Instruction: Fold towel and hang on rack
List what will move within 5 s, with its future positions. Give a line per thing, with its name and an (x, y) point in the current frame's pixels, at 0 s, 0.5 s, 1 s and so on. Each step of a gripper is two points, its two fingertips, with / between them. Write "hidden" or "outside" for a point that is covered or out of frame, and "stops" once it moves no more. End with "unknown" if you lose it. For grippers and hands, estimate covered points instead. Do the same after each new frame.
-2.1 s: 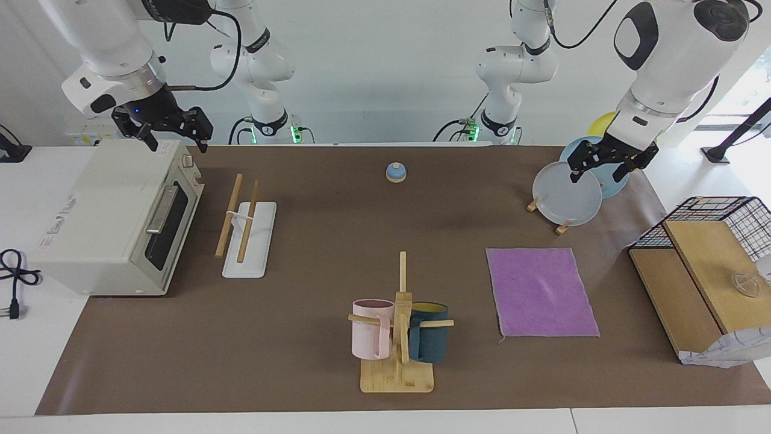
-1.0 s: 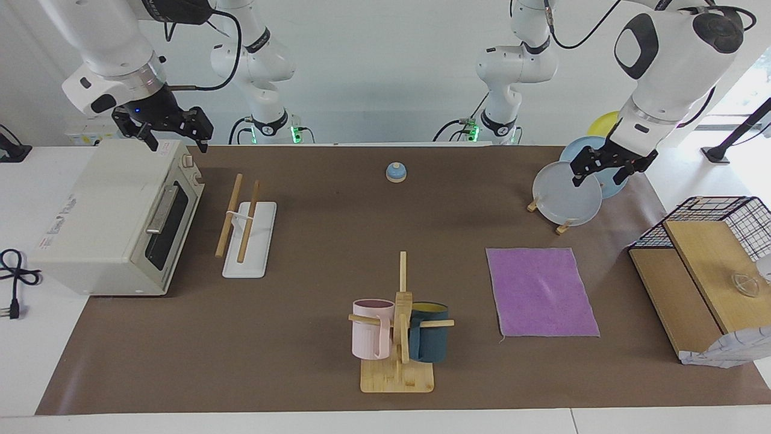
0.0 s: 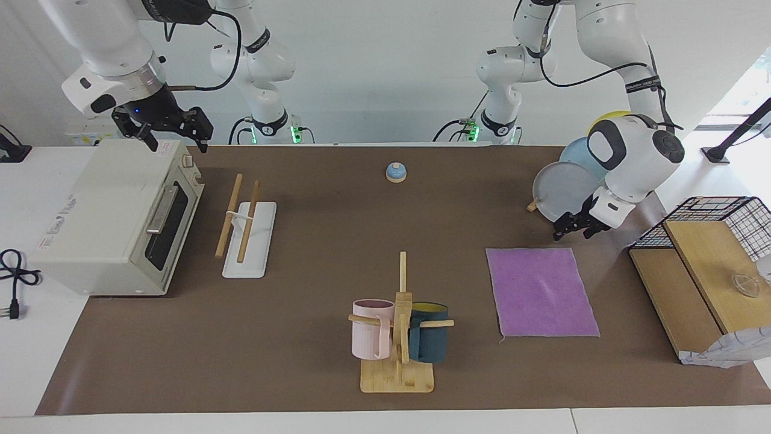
purple and grey towel: (542, 292) (542, 292) (542, 292) (542, 292) (542, 292) (542, 292) (542, 292) (542, 292) (542, 292) (533, 292) (508, 289)
robot's left gripper: (558, 239)/(586, 237) (553, 250)/(579, 248) (553, 252)/(575, 250) (558, 251)/(578, 250) (560, 252)/(578, 251) (560, 254)/(578, 253) (565, 258)/(572, 257) (567, 259)/(568, 259) (572, 256)/(573, 256) (540, 250)/(541, 251) (489, 243)/(492, 244)

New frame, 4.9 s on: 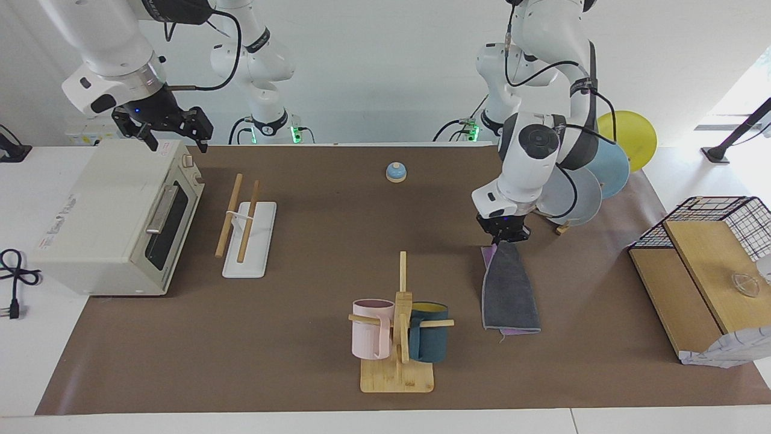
purple and grey towel: (508, 289) (507, 287) (507, 287) (507, 287) (507, 287) (507, 287) (507, 287) (506, 276) (500, 236) (472, 215) (441, 207)
robot's left gripper: (495, 244)/(496, 244) (484, 238)/(509, 247) (516, 246)/(548, 253) (509, 260)/(537, 266) (508, 262)/(530, 267) (506, 261)/(524, 266) (515, 264)/(516, 264) (517, 253)/(518, 253) (508, 228)/(508, 228) (481, 199)/(481, 198) (451, 191)/(451, 190)
robot's right gripper: (157, 147)/(203, 149) (157, 147)/(203, 149) (157, 147)/(203, 149) (157, 147)/(203, 149) (157, 147)/(203, 149) (157, 147)/(203, 149) (157, 147)/(203, 149) (160, 147)/(206, 148) (190, 147)/(234, 141) (251, 161)/(284, 158) (334, 151)/(351, 161)

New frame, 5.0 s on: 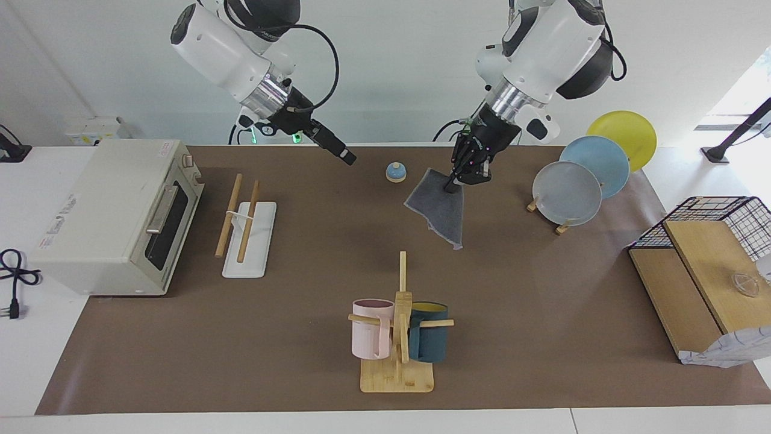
purple and grey towel: (438, 206) (410, 200) (410, 199) (413, 200) (412, 200) (412, 200) (412, 201) (410, 202) (409, 203) (406, 204) (357, 225)
robot's left gripper: (449, 191)/(448, 190) (421, 183)/(421, 182) (417, 181)/(416, 180) (417, 181)/(416, 181) (417, 181)/(417, 181) (417, 181)/(417, 181) (417, 181)/(417, 180) (417, 181)/(417, 180) (417, 181)/(417, 180) (427, 190)/(413, 170) (470, 205)/(461, 182)
robot's right gripper: (337, 150)/(353, 162) (383, 153)/(385, 174) (390, 172)/(389, 195) (398, 172)/(398, 195) (389, 180)/(386, 203) (390, 187)/(386, 209) (406, 193)/(403, 214) (416, 201)/(416, 208) (415, 206)/(416, 206) (414, 202)/(415, 203) (365, 206)/(365, 206)

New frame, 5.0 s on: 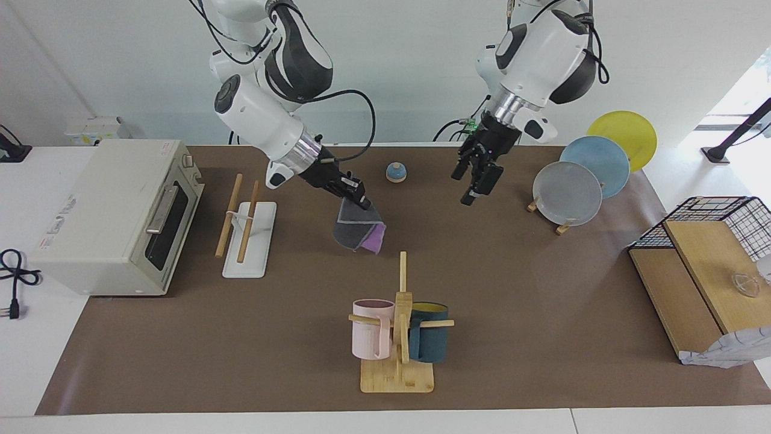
purple and grey towel: (359, 225) (321, 210) (278, 218) (251, 214) (245, 210) stops
robot's left gripper: (466, 203)/(456, 180) (531, 212)/(533, 194) (557, 195)/(580, 185) (572, 176)/(610, 169) stops
robot's right gripper: (367, 206)/(367, 206) (321, 200)/(322, 201) (270, 203)/(271, 203) (235, 204)/(235, 204) (217, 203)/(218, 203) (213, 205)/(215, 204) (190, 205)/(221, 200) (173, 180)/(214, 172) (172, 152)/(218, 149) (178, 151)/(223, 148) (172, 148)/(217, 148)

